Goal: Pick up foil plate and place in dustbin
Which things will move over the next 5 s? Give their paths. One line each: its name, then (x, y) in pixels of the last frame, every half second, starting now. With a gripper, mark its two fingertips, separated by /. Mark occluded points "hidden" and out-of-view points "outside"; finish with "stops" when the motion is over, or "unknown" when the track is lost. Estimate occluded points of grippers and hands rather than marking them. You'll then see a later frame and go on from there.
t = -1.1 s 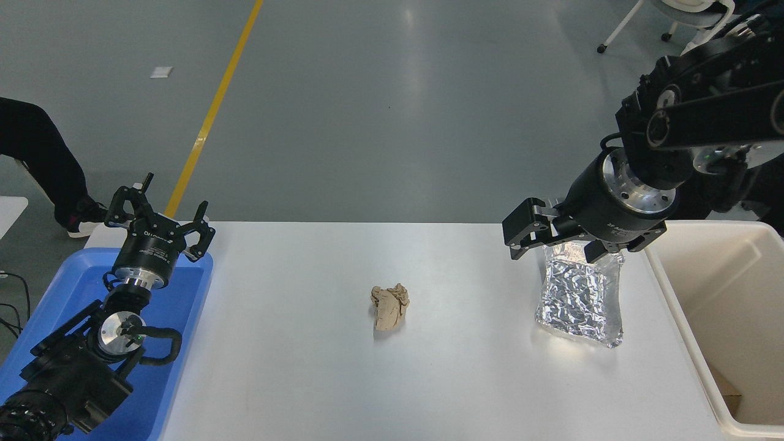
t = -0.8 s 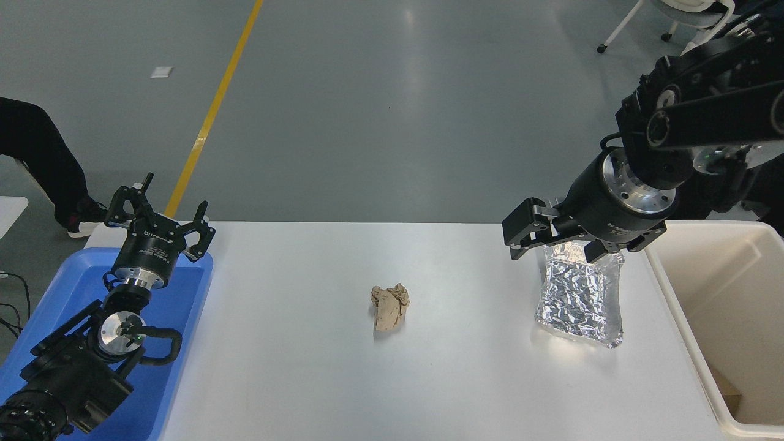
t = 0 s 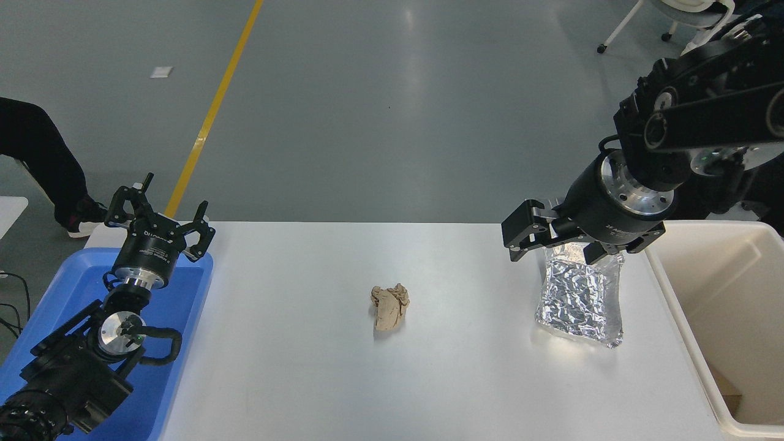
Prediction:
aluminium foil tray: (581, 292) (581, 292) (581, 292) (581, 292) (581, 292) (581, 292) (581, 292) (581, 292) (581, 292) (581, 290) (590, 275)
robot's right gripper: (518, 251)/(587, 255) (518, 249)/(587, 253) (521, 241)/(589, 246) (517, 221)/(583, 227) (551, 201)/(609, 208) (593, 213)/(647, 222) (610, 248)/(661, 257) (596, 270)/(645, 281) (600, 285)/(637, 293) (607, 298)/(619, 300) (609, 302)/(609, 302)

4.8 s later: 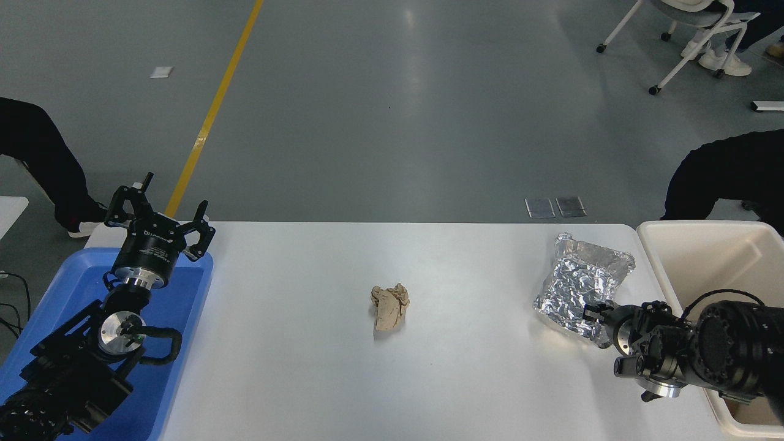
aluminium foil tray: (582, 288) (604, 252) (624, 197) (639, 135) (678, 119) (753, 135) (769, 211) (774, 280) (764, 320) hidden hidden
robot's right gripper: (612, 302)/(612, 302) (630, 279)/(630, 279) (661, 211)/(661, 211) (683, 142)/(683, 142) (697, 127)/(697, 127) outside outside outside outside outside (667, 162)/(696, 200)

